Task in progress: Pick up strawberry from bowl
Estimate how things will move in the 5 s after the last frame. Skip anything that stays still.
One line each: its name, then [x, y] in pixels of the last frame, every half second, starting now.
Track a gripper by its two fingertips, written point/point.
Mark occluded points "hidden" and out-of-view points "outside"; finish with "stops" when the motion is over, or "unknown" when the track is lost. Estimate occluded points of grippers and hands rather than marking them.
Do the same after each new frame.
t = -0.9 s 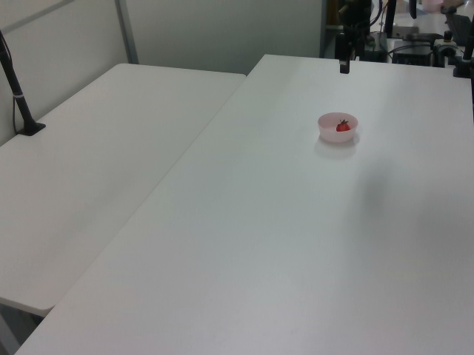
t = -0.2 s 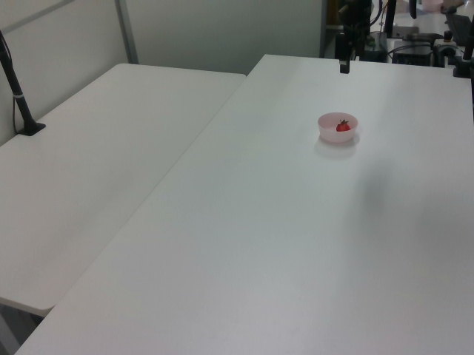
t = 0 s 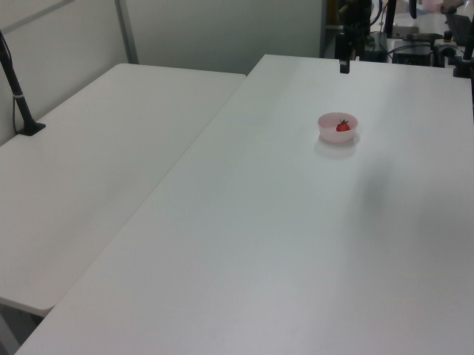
gripper: [360, 57]/[346, 73] [359, 58]/[346, 74] [357, 64]/[349, 81] [356, 70]/[350, 85] [351, 91]/[343, 104] [356, 107]/[342, 119] [351, 119]/[336, 130] [349, 120]/[333, 131] [355, 107]/[338, 119] [351, 113]/[335, 125] [345, 121]/[329, 132]

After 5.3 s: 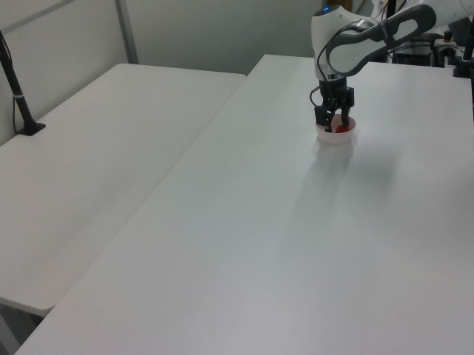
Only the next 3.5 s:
red strawberry: [342, 130] [344, 132] [342, 127] [347, 105] [348, 101] [345, 109] stops
pink bowl: [335, 129] [343, 130] [347, 132] stops
gripper: [345, 123]/[330, 134] [348, 131]/[334, 141] [342, 127]/[333, 133] [344, 110]/[336, 117] [348, 93]/[341, 99] [345, 105]/[338, 112] [346, 85]/[334, 97] [344, 61]/[333, 77]

